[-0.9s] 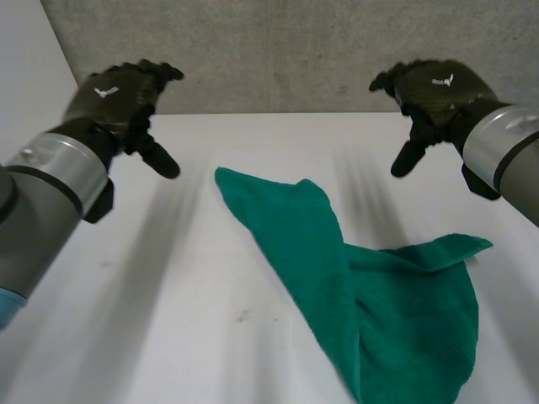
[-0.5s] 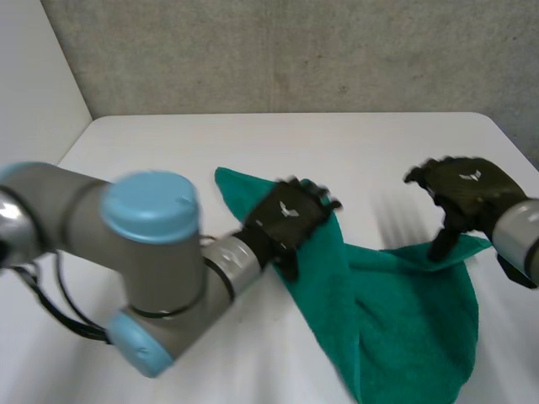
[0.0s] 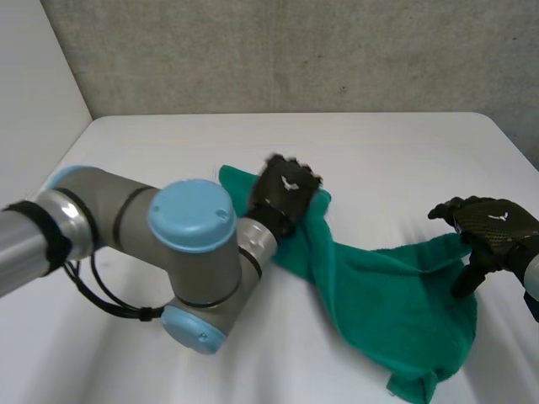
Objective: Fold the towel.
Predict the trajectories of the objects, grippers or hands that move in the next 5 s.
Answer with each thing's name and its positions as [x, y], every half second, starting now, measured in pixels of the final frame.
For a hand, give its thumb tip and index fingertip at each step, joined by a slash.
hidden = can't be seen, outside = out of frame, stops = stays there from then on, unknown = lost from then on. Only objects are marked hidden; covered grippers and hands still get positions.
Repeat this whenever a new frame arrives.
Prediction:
green towel: [366, 281] [355, 273] [341, 259] [326, 244] [296, 162] [300, 115] [280, 241] [275, 244] [277, 233] [282, 226] [314, 142]
left robot hand: [302, 226]/[320, 185] [265, 211]/[280, 166] [235, 219]/[249, 172] [208, 236]/[221, 185] [181, 180]/[187, 127] [192, 205]/[197, 146] [230, 257]/[237, 185] [200, 242]/[224, 189] [173, 218]/[194, 168] [99, 221]/[120, 167] outside
right robot hand: [456, 294]/[430, 216] [386, 364]/[354, 273] [395, 338]/[360, 260] [428, 282]/[393, 226] [446, 165]/[423, 125] [438, 86]/[427, 46] [419, 189]/[405, 160] [416, 214]/[397, 183] [439, 200]/[421, 168] [489, 234]/[448, 195] outside

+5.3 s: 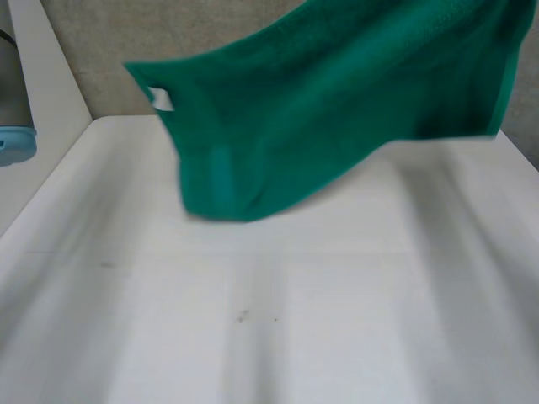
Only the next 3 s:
green towel: [333, 91] [358, 120] [384, 148] [398, 166] [377, 189] [336, 221] [312, 241]
left robot hand: outside outside [276, 205]/[287, 159] [270, 213]/[284, 165] [225, 217]/[241, 166] [156, 215]/[173, 159] [115, 214]/[132, 156]

